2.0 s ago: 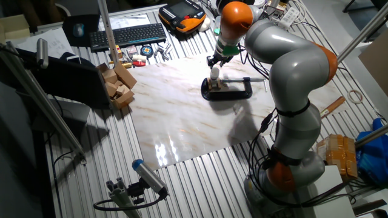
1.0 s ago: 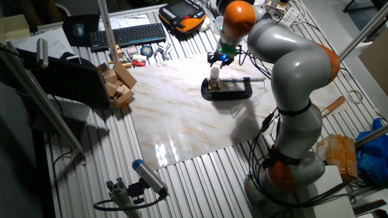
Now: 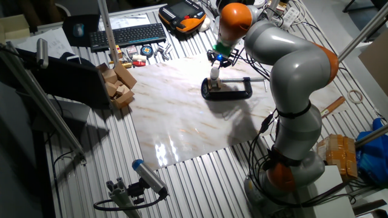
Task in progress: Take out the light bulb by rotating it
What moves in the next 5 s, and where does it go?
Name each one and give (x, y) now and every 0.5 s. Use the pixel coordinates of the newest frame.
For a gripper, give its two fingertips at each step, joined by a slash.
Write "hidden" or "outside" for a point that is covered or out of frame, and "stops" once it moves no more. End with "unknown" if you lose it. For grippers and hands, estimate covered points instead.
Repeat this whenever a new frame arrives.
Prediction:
gripper: (213, 65)/(218, 68) (211, 63)/(220, 70) (210, 61)/(221, 71) (211, 61)/(220, 72) (212, 60)/(219, 73) (213, 61)/(218, 74) (215, 61)/(217, 74) (216, 61)/(216, 74) (217, 62)/(214, 74) stops

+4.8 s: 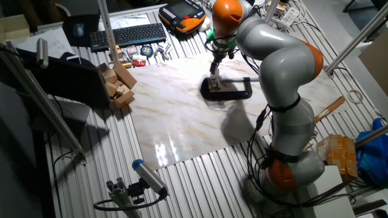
gripper: (219, 62)/(213, 74) (220, 64)/(211, 74) (220, 66)/(210, 74) (219, 68)/(211, 75) (219, 68)/(211, 75) (218, 69)/(210, 76) stops

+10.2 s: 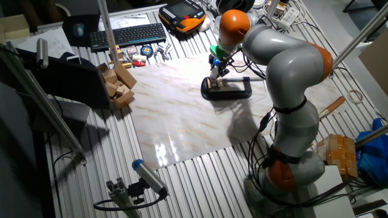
white light bulb: (214, 74) (214, 74) (214, 73) (213, 71) (210, 71) (205, 74) (201, 76) (199, 78) (199, 79) (198, 80) (197, 83)
gripper: (212, 71)/(217, 76) (211, 71)/(217, 76) (211, 71)/(217, 75) (211, 68)/(217, 73) (206, 68)/(212, 73) (201, 70)/(207, 75) (198, 73)/(204, 78) (197, 74)/(202, 80) stops

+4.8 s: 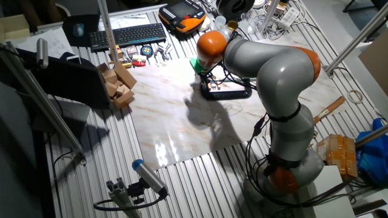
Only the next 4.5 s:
white light bulb: (198, 80) (194, 86) (191, 91) stops
gripper: (197, 76)/(200, 82) (196, 76)/(200, 83) (196, 73)/(201, 84) (197, 72)/(203, 82) (202, 68)/(206, 73) (210, 69)/(210, 70) (216, 67)/(216, 67) (219, 67)/(219, 67) stops

